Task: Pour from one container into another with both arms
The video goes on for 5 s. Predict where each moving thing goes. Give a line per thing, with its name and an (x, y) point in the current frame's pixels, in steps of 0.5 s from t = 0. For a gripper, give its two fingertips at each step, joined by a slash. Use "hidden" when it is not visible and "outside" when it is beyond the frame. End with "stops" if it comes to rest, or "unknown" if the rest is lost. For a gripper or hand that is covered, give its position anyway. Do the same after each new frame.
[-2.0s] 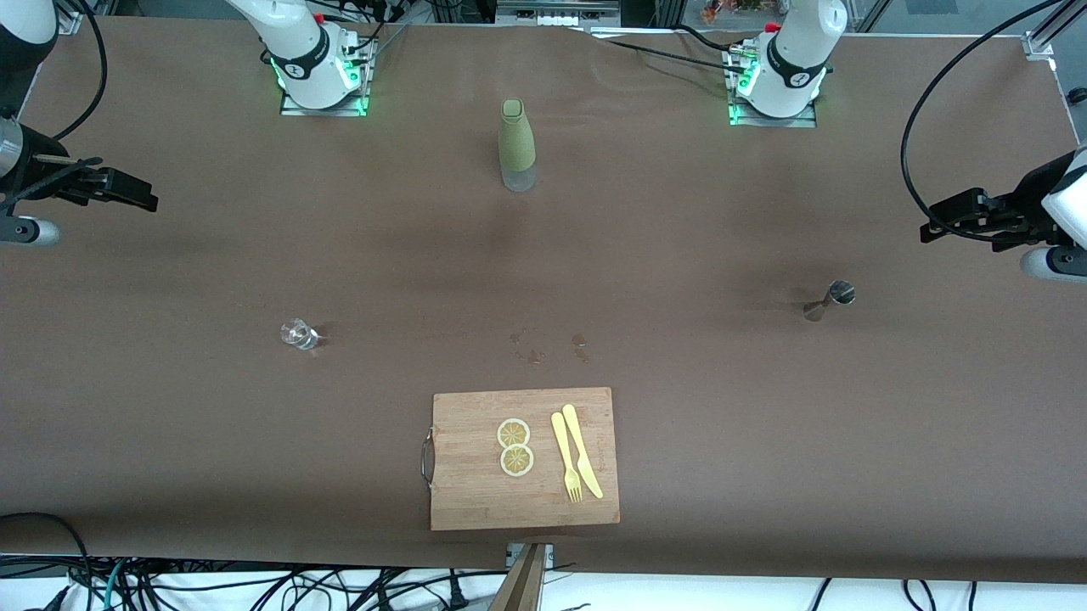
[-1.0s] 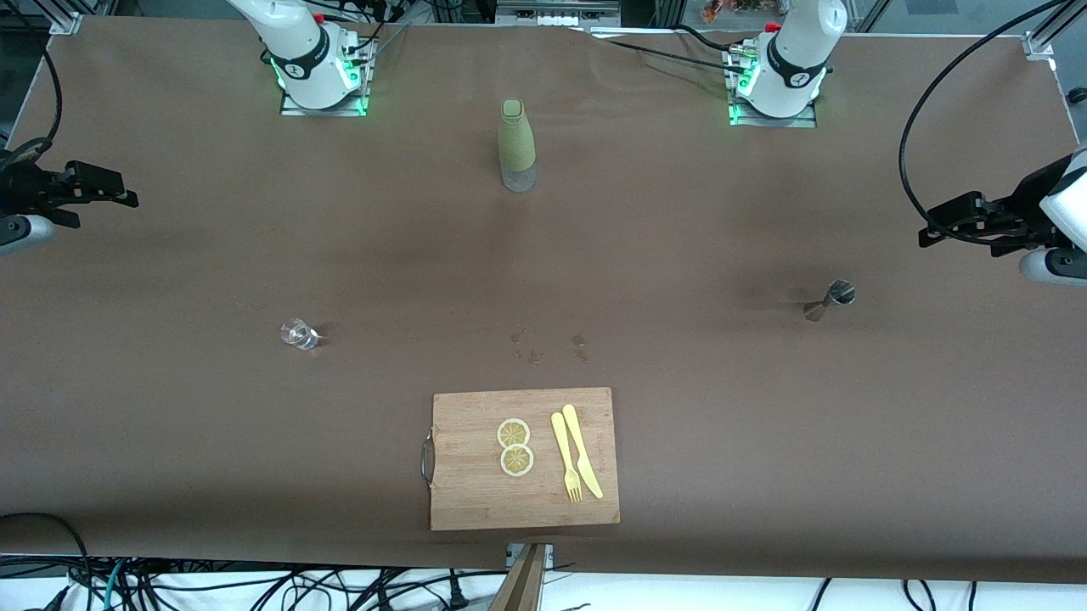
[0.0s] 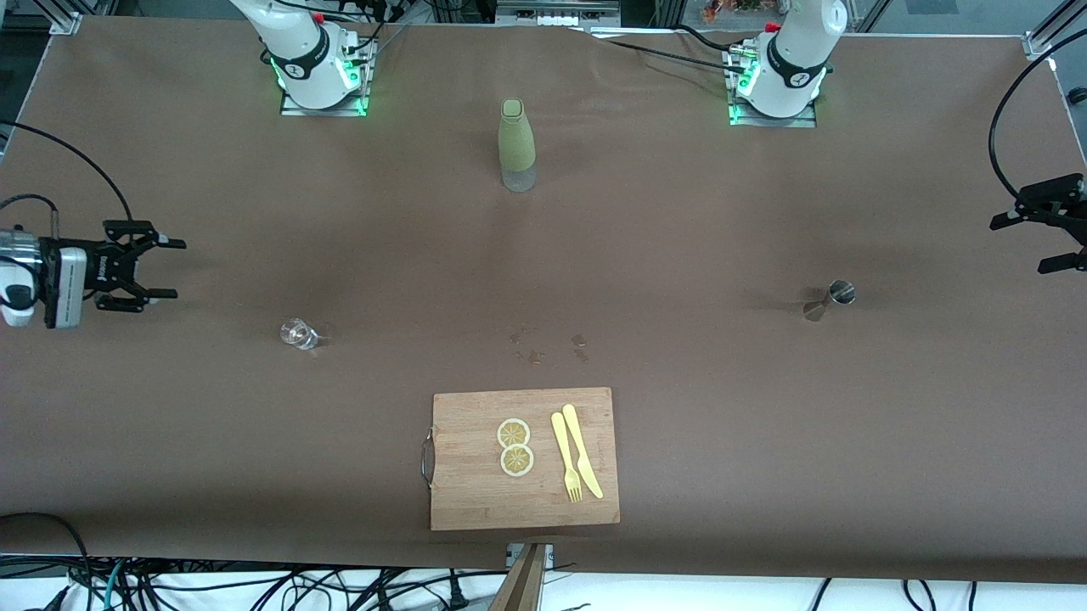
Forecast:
small clear glass: (301, 334) (301, 334) (301, 334) (301, 334) (301, 334) (301, 334) (301, 334) (305, 334) (328, 341) (357, 344) (374, 349)
robot's left gripper: (994, 226)/(1039, 265) (972, 235)/(988, 286) (905, 251)/(911, 301) (868, 261)/(872, 307) (853, 267)/(859, 311) (838, 275)/(844, 318) (827, 280)/(833, 323) (829, 286)/(835, 330) (824, 286)/(829, 329) (817, 300)/(818, 313) (815, 302)/(816, 312)
robot's right gripper: (175, 292)/(184, 246) (221, 326)/(226, 278) (253, 343)/(259, 298) (283, 355)/(290, 311) (302, 357)/(308, 313) (315, 358)/(321, 317) (324, 345)/(326, 330) (331, 340)/(332, 335) (358, 346)/(358, 340) (386, 348)/(385, 341) (408, 351)/(408, 344)

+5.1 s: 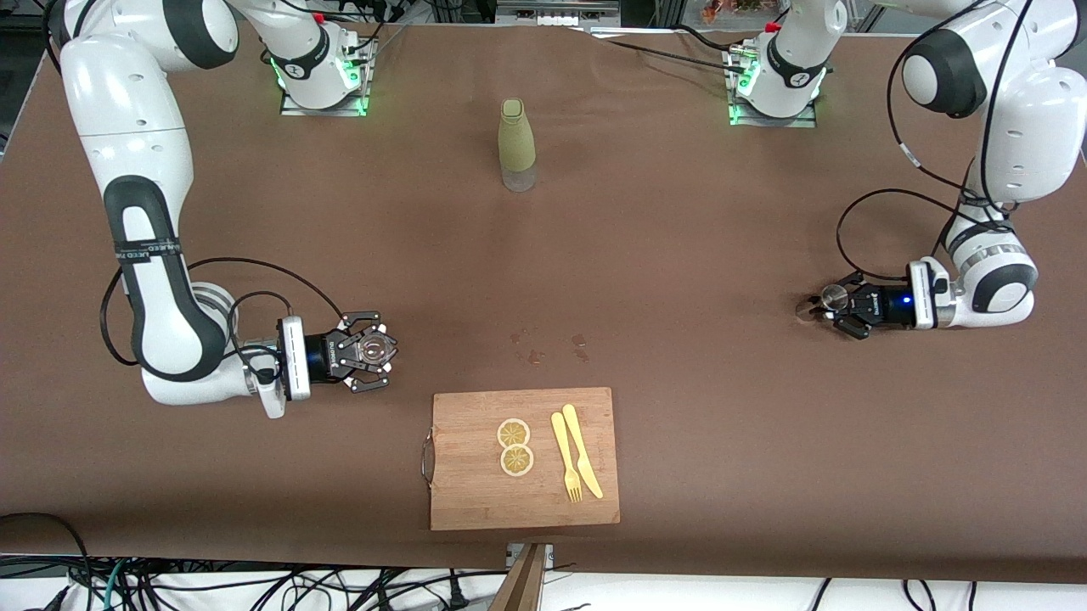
small clear glass: (377, 350) (414, 336) (453, 331) (494, 317) (536, 303) (540, 304) (548, 305) stops
metal jigger: (824, 304) (745, 318) (640, 326) (605, 327) (571, 327) stops
robot's left gripper: (810, 302)/(811, 312) (731, 318)/(730, 328) (629, 325)/(628, 335) (576, 327)/(576, 337) (562, 326)/(561, 337) stops
robot's right gripper: (408, 349)/(407, 342) (444, 333)/(442, 326) (483, 331)/(482, 324) (533, 319)/(532, 312) (554, 305)/(554, 298) (549, 306)/(548, 299) (551, 307)/(552, 300) (554, 310)/(554, 303) stops

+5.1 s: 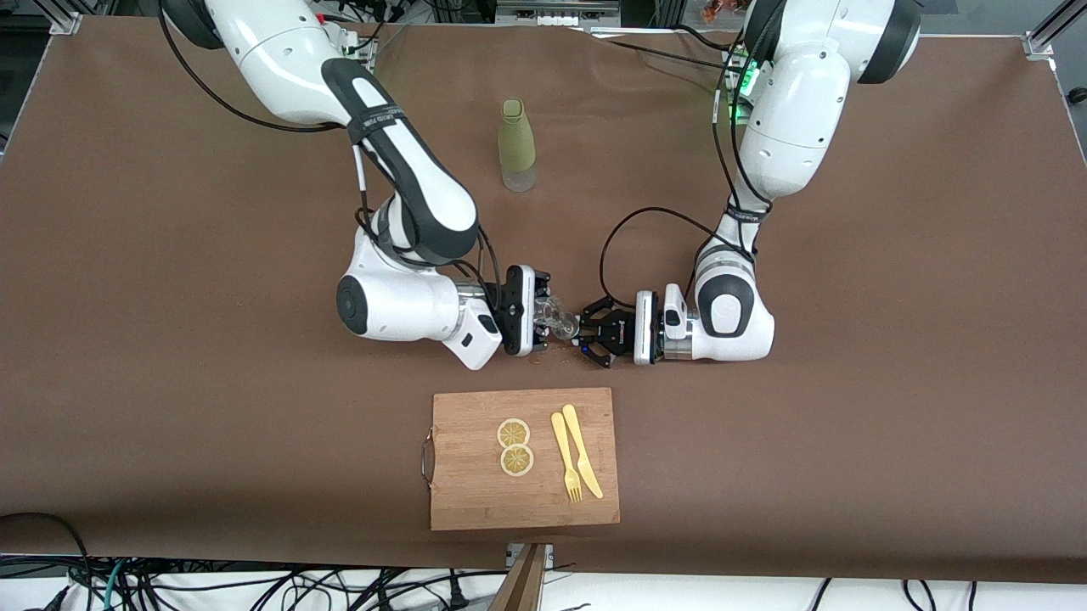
small clear glass: (549, 314) (509, 320) (406, 327) (351, 322) (296, 316) stops
metal jigger: (564, 326) (590, 342) (661, 356) (740, 340) (819, 324) (841, 312) stops
robot's left gripper: (559, 326)/(559, 337) (583, 341)/(583, 352) (647, 356)/(648, 366) (737, 350)/(738, 361) (807, 325)/(808, 335) (831, 311)/(832, 321) (823, 308)/(824, 318) (831, 303)/(835, 331) (887, 302)/(891, 346) (934, 308)/(940, 353) (944, 313)/(969, 357)
robot's right gripper: (558, 317)/(558, 310) (530, 324)/(529, 316) (435, 327)/(434, 320) (339, 325)/(338, 319) (320, 317)/(319, 312) (328, 313)/(327, 307) (326, 313)/(325, 308) (326, 320)/(323, 301) (304, 330)/(299, 289) (246, 325)/(240, 281) (178, 308)/(177, 259)

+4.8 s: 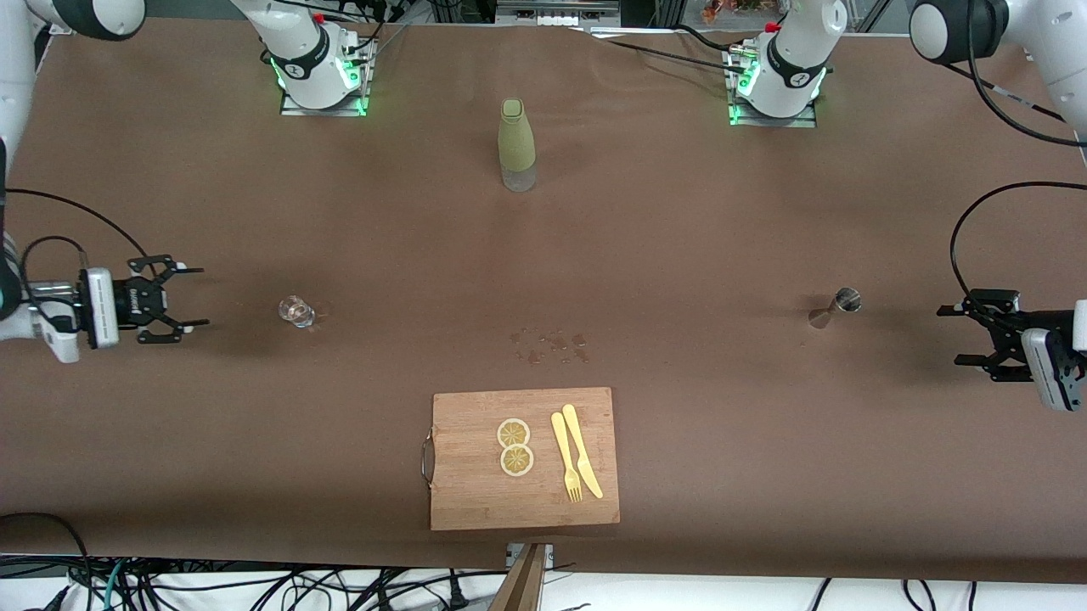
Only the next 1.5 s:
robot's left gripper: (940, 313)/(956, 357) (957, 322)/(995, 371) (1001, 324)/(1065, 363) (953, 281)/(1022, 295)
robot's right gripper: (208, 319)/(203, 272) (146, 288)/(154, 240) (104, 238)/(144, 199) (84, 194)/(145, 187)

